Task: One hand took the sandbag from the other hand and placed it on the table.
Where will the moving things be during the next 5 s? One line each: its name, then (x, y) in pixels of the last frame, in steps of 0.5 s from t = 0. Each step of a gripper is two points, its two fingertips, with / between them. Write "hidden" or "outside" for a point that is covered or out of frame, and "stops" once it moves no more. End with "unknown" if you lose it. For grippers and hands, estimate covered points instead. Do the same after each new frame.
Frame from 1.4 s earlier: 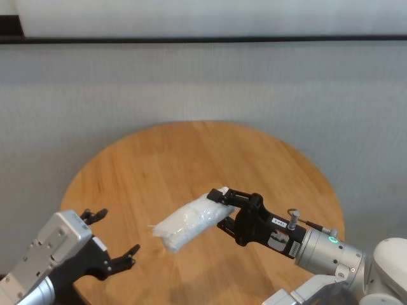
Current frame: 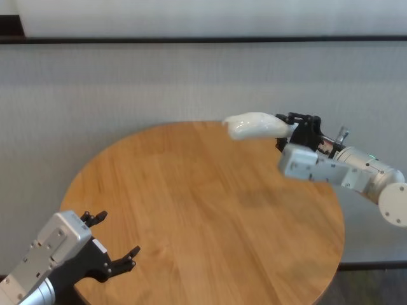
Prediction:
white sandbag: (260, 126) (261, 156) (266, 173) (267, 180) (267, 185) (268, 187) (271, 189) (273, 191) stops
right gripper: (277, 116)/(275, 136) (278, 149)/(273, 168) (283, 165)/(277, 185) (284, 172)/(278, 192) (283, 176)/(277, 195) (283, 178)/(277, 198) (285, 180)/(279, 200) stops

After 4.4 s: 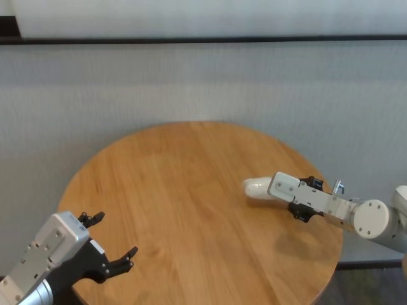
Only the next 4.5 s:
right gripper: (287, 181)/(281, 201) (287, 181)/(281, 201) (287, 180)/(280, 203) (288, 177)/(278, 206) (290, 173)/(277, 209) (287, 153)/(265, 188) (283, 135)/(253, 167) (280, 137)/(250, 171) stops

